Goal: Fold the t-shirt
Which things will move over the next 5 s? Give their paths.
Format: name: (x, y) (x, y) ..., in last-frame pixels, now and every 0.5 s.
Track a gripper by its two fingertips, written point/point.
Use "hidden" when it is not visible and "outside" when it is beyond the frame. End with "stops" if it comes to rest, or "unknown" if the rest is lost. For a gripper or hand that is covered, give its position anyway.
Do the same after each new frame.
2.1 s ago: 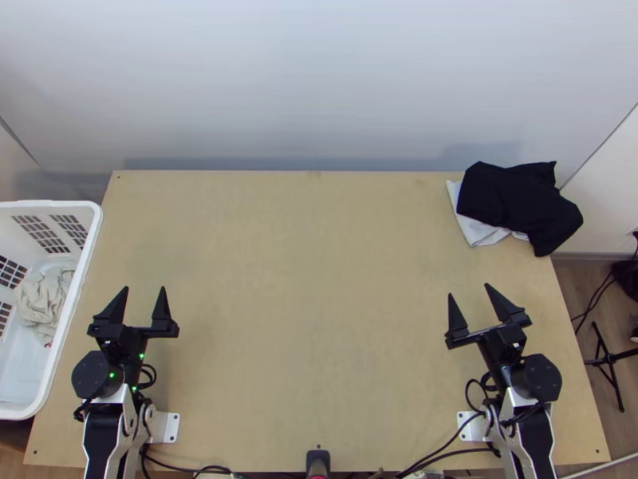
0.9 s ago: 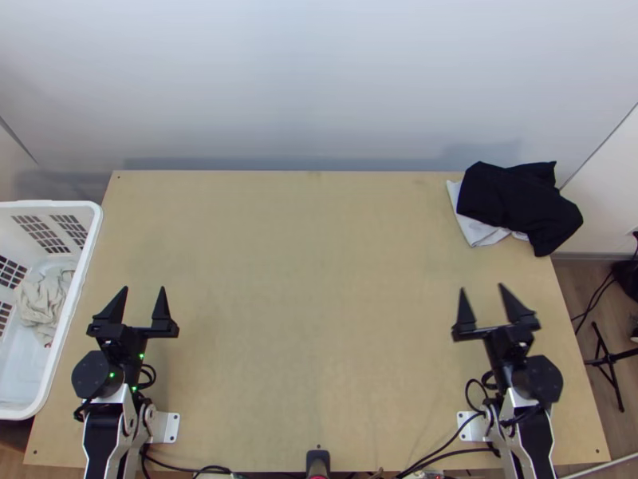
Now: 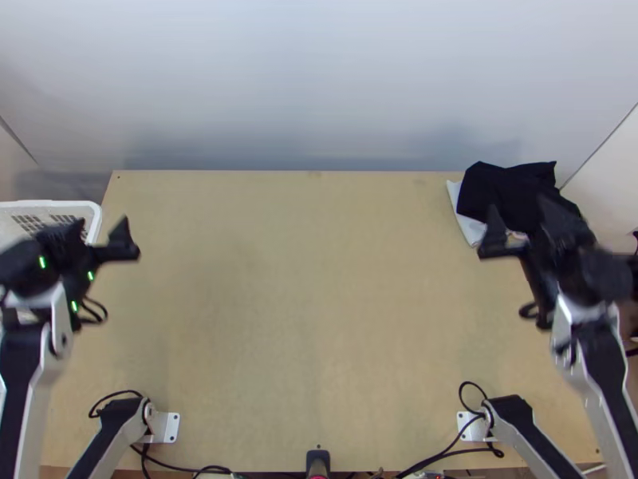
cream t-shirt: (46, 301) (46, 301) (46, 301) (46, 301) (46, 301) (46, 301) (45, 299) (38, 275) (56, 244) (116, 240) (176, 239)
robot's left gripper: (85, 219)/(129, 217) (75, 181)/(115, 174) (16, 214)/(55, 201) outside/(35, 254) outside/(31, 280) (18, 302)/(45, 286) (37, 282)/(45, 277) outside outside (105, 182)/(105, 182) (234, 203)/(234, 203)
robot's right gripper: (488, 199)/(541, 192) (409, 169)/(449, 157) (339, 186)/(373, 171) (296, 215)/(328, 192) (292, 226)/(322, 203) (293, 237)/(323, 214) (291, 242)/(321, 219) (291, 241)/(321, 219) (303, 241)/(332, 218) (339, 251)/(367, 232) (361, 269)/(389, 253)

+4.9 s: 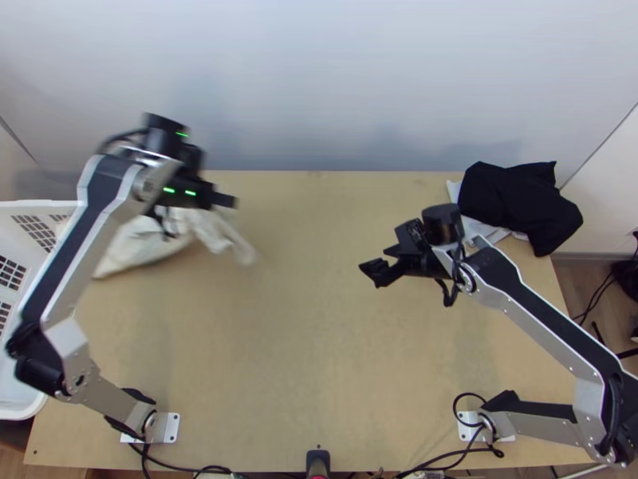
cream t-shirt: (164, 237) (225, 247) (281, 260) stops
robot's left gripper: (210, 195)/(210, 195) (314, 227)/(314, 227) (375, 249)/(393, 264) (323, 202)/(356, 220) (230, 197)/(265, 209) (180, 222)/(217, 231) (165, 239)/(201, 248) (142, 240)/(180, 249) (135, 251)/(173, 259) (138, 253)/(175, 262) (132, 256)/(169, 265)
robot's right gripper: (356, 265)/(384, 249) (396, 266)/(423, 258) (439, 265)/(464, 269) (431, 277)/(455, 275) (395, 322)/(417, 302) (386, 344)/(408, 318) (372, 333)/(396, 310) (368, 323)/(372, 319) (367, 311)/(371, 307) (353, 326)/(378, 313) (356, 322)/(383, 320)

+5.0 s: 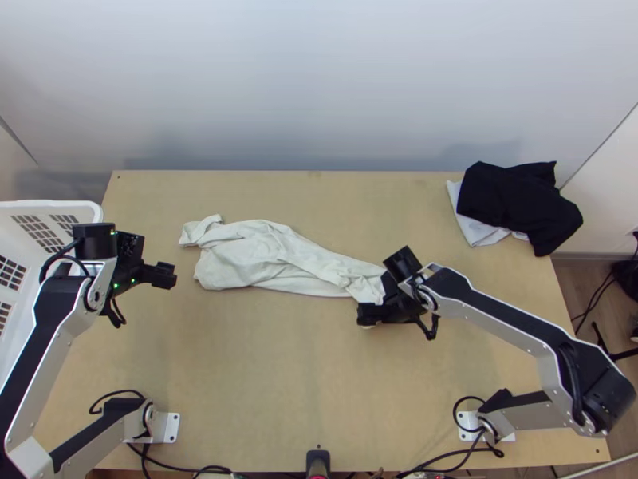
cream t-shirt: (284, 262) (283, 261) (281, 249) (302, 222) (329, 222) (331, 223) (330, 215) (326, 201) (323, 186) (317, 169) (325, 203)
robot's left gripper: (132, 256)/(169, 265) (132, 251)/(169, 261) (134, 250)/(171, 260) (170, 266)/(201, 286) (238, 268)/(262, 295) (288, 238)/(312, 265) (315, 229)/(331, 251) (318, 221)/(318, 221) (239, 129)/(239, 129) (88, 77)/(88, 77) outside
robot's right gripper: (356, 322)/(383, 320) (370, 302)/(372, 302) (372, 246)/(372, 246) (377, 133)/(378, 132) (369, 128)/(370, 128) (379, 130)/(380, 130) (393, 132)/(394, 132) (402, 134)/(402, 134) (425, 141)/(426, 141) (531, 98)/(531, 98) outside

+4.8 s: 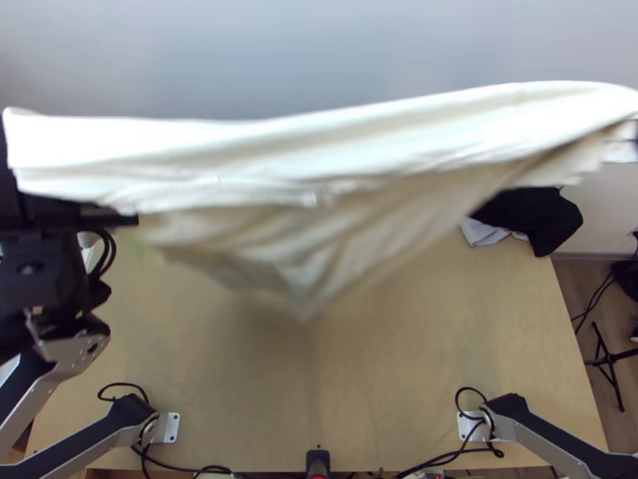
cream t-shirt: (321, 181) (332, 236) (320, 275) (303, 259) (303, 250) (308, 257) (311, 276) stops
robot's left gripper: (7, 101)/(7, 101) outside (176, 152)/(176, 152) (198, 116)/(198, 116) (219, 108)/(224, 110) (201, 140)/(236, 154) (204, 209)/(242, 233) (226, 212)/(257, 241) (320, 314)/(328, 355) (370, 335)/(371, 374) (379, 339)/(375, 374)
robot's right gripper: (623, 93)/(624, 93) outside (481, 184)/(481, 183) (420, 188)/(420, 188) (415, 154)/(416, 154) (427, 148)/(428, 148) (428, 166)/(429, 166) (425, 175)/(426, 175) (428, 185)/(429, 185) (432, 184)/(432, 184) (437, 181)/(438, 181)

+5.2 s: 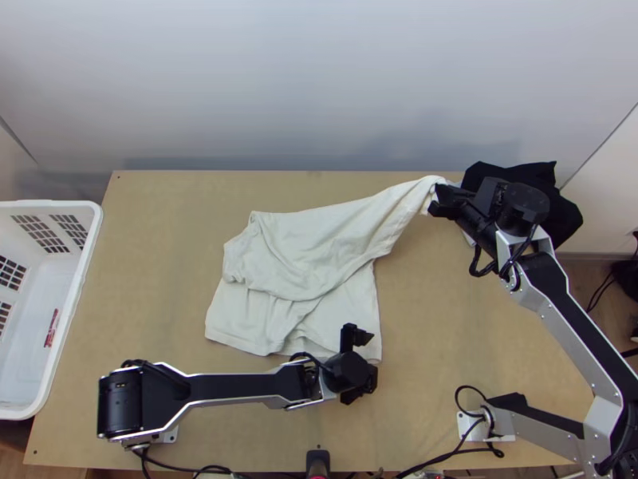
cream t-shirt: (311, 278) (311, 277) (315, 268) (322, 230) (324, 173) (324, 165) (321, 220) (314, 284) (314, 297) (311, 281) (309, 262)
robot's left gripper: (376, 335)/(373, 368) (370, 338)/(370, 349) (376, 336)/(376, 336) (325, 205)/(325, 205) (135, 91)/(135, 91) (38, 92)/(38, 92) outside outside (149, 213)/(149, 213) (180, 174)/(180, 174) (201, 158)/(201, 158)
robot's right gripper: (438, 181)/(438, 181) (437, 183)/(437, 183) (435, 180)/(435, 180) (461, 154)/(461, 154) (560, 61)/(561, 61) outside outside outside (487, 205)/(488, 205) (435, 177)/(436, 177) (423, 150)/(424, 150)

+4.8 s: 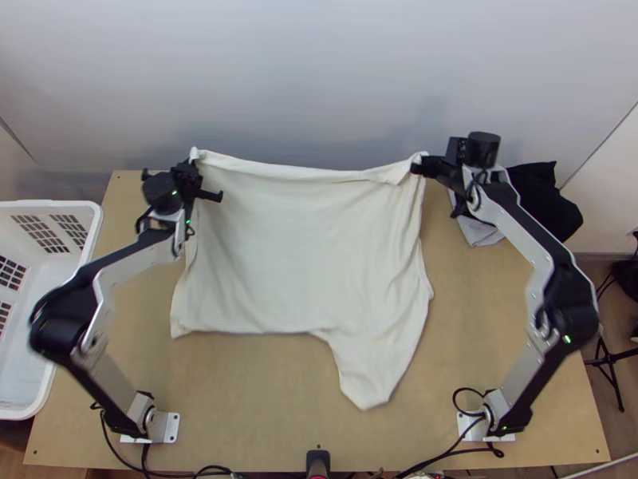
cream t-shirt: (309, 259) (310, 265) (310, 272) (311, 277) stops
robot's left gripper: (192, 156)/(192, 156) (202, 168)/(202, 168) (195, 188)/(195, 188) (204, 207)/(204, 207) (173, 212)/(197, 227) (144, 233)/(175, 250) (139, 287)/(169, 307) (161, 315)/(188, 328) (177, 314)/(203, 320) (194, 312)/(194, 312) (191, 296)/(191, 296)
robot's right gripper: (424, 155)/(424, 155) (423, 164)/(424, 164) (422, 214)/(422, 214) (415, 244)/(416, 244) (405, 257)/(434, 252) (404, 299)/(433, 288) (403, 342)/(429, 328) (402, 352)/(427, 338) (402, 352)/(427, 339) (402, 352)/(427, 339) (387, 379)/(409, 360)

